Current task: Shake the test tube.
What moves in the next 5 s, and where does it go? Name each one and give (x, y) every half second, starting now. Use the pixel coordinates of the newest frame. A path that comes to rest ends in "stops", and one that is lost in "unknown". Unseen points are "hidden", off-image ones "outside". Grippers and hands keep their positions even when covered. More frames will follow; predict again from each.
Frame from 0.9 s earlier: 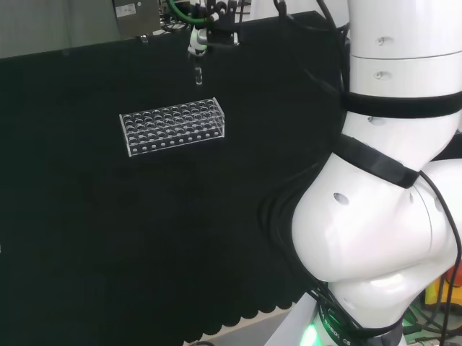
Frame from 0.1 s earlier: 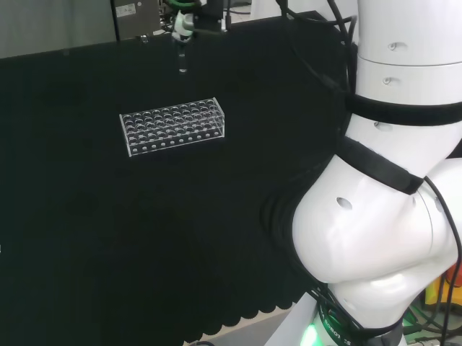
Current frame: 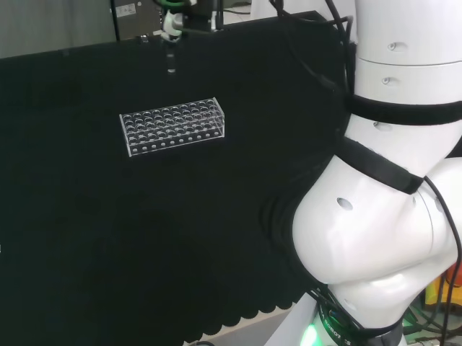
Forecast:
clear glass test tube: (170, 53) (132, 57) (169, 56) (243, 46) (245, 46) (200, 54) (149, 64) (194, 64) (260, 52) (240, 51) (188, 54)
robot's hand: (176, 40) (135, 42) (171, 42) (247, 33) (262, 31) (196, 41) (147, 48) (195, 50) (266, 40) (254, 37) (190, 40)

